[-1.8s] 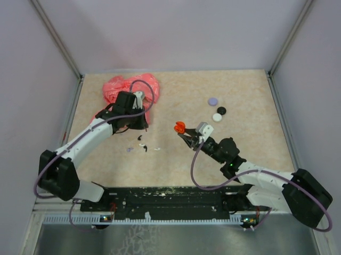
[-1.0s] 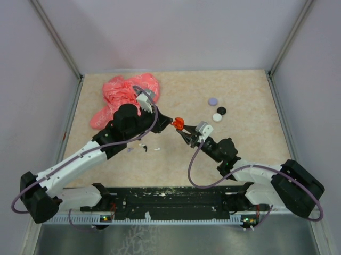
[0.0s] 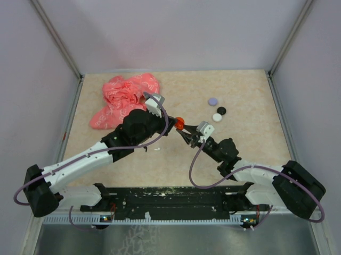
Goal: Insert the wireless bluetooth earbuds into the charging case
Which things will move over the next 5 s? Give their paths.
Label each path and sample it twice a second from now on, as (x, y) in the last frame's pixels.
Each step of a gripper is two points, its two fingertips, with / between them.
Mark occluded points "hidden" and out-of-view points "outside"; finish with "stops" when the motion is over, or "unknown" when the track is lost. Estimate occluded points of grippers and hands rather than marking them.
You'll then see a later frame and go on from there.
orange charging case: (179, 123) (179, 123) (180, 122) (178, 127) (175, 131) (175, 130) (178, 132) (194, 134) (208, 141) (212, 141) (212, 141)
robot's left gripper: (175, 119)/(177, 119) (177, 121)/(178, 121) (170, 118)/(179, 122) (165, 113)/(175, 120) (173, 124)/(180, 131) (176, 127)/(180, 134) (170, 123)/(176, 131) (134, 118)/(150, 123) (117, 124)/(135, 127) (114, 123)/(132, 125) (113, 123)/(131, 125)
robot's right gripper: (177, 127)/(179, 125) (177, 127)/(180, 125) (177, 126)/(180, 124) (177, 130)/(179, 127) (174, 136)/(175, 133) (173, 135)/(175, 132) (176, 134)/(177, 131) (195, 137)/(197, 137) (207, 143)/(210, 144) (213, 138)/(223, 141) (215, 118)/(227, 120)

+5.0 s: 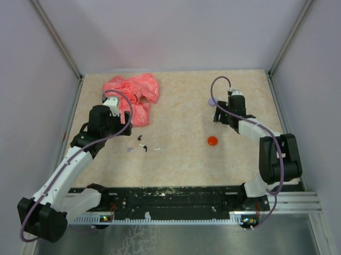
white charging case: (217, 117) (217, 117) (209, 120) (194, 126) (189, 129) (190, 128) (190, 128) (190, 129) hidden hidden (170, 125)
robot's left gripper: (113, 123)/(131, 125) (113, 123)/(130, 124) (113, 123)/(130, 124) (114, 123)/(131, 125) (114, 123)/(131, 125) (114, 123)/(131, 125) (114, 124)/(131, 125) (115, 124)/(132, 125) (122, 123)/(138, 125) (138, 120)/(148, 120) (157, 124)/(165, 125)
robot's right gripper: (215, 118)/(227, 119) (212, 117)/(223, 117) (206, 119)/(214, 117) (185, 130)/(192, 125) (184, 133)/(193, 125) (193, 132)/(204, 126) (185, 129)/(197, 124) (186, 131)/(195, 127) (185, 133)/(192, 129) (172, 129)/(179, 124) (166, 129)/(173, 122)

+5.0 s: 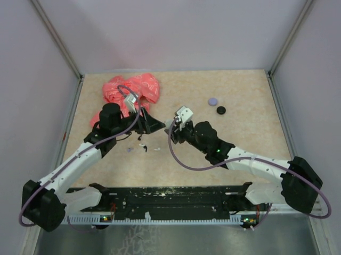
white charging case: (170, 125) (171, 126) (169, 124) (166, 122) (168, 129) (170, 134) (170, 136) (170, 136) (170, 138) (170, 138) (175, 137)
robot's left gripper: (157, 124)/(164, 125) (166, 125)/(169, 125) (166, 124)/(168, 125) (165, 121)/(166, 123) (167, 128)/(168, 131) (169, 135)/(169, 138) (170, 135)/(170, 138) (168, 130)/(169, 136) (168, 125)/(169, 133) (167, 123)/(170, 130) (150, 116)/(160, 122)
robot's right gripper: (166, 129)/(173, 122) (165, 129)/(172, 123) (166, 133)/(173, 123) (170, 138)/(175, 126) (168, 141)/(170, 131) (168, 140)/(168, 135) (168, 141)/(168, 137) (167, 140)/(167, 137) (168, 143)/(168, 139) (169, 144)/(169, 140) (173, 143)/(174, 139)

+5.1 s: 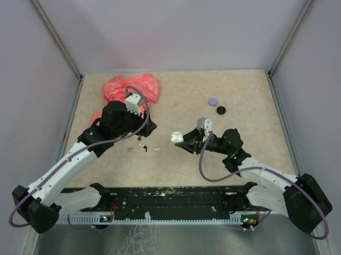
white charging case: (177, 137) (183, 136) (184, 136) (184, 135) (184, 135) (185, 135) (184, 134) (183, 131) (180, 129) stops
robot's left gripper: (146, 121)/(157, 126) (150, 142)/(156, 143) (157, 144)/(164, 146) (158, 148)/(162, 150) (158, 148)/(160, 149) (158, 147)/(160, 147) (161, 128)/(162, 129) (165, 121)/(166, 122) (170, 125)/(171, 126) (176, 127)/(177, 127) (178, 128)/(179, 128)
robot's right gripper: (175, 142)/(176, 139) (181, 141)/(182, 137) (182, 140)/(184, 137) (182, 140)/(184, 137) (182, 140)/(184, 137) (182, 140)/(184, 137) (182, 138)/(184, 134) (180, 136)/(182, 132) (175, 132)/(177, 129) stops

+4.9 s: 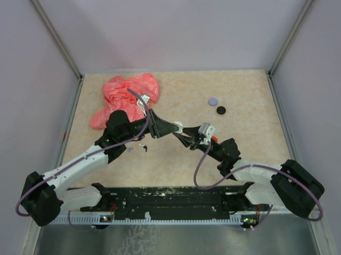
robot's left gripper: (178, 127)/(179, 128) (178, 128)/(179, 128) (178, 127)/(179, 128) (175, 128)/(178, 129) (173, 127)/(178, 128) (169, 128)/(176, 130) (172, 128)/(177, 129) (175, 128)/(179, 130) (177, 129)/(181, 131) (172, 128)/(177, 131) (151, 128)/(160, 130)

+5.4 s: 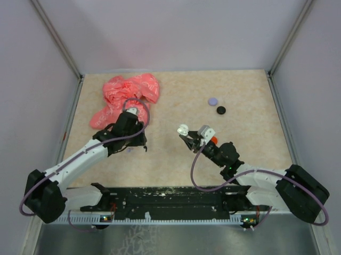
robot's left gripper: (137, 140)/(146, 140) (136, 146)/(141, 145) (138, 142)/(143, 142) (138, 140)/(143, 140) (139, 141)/(142, 141) (139, 142)/(142, 141) (140, 143)/(142, 143) (142, 132)/(144, 132) (156, 125)/(158, 126) (168, 122)/(170, 123) (175, 126)/(176, 128)

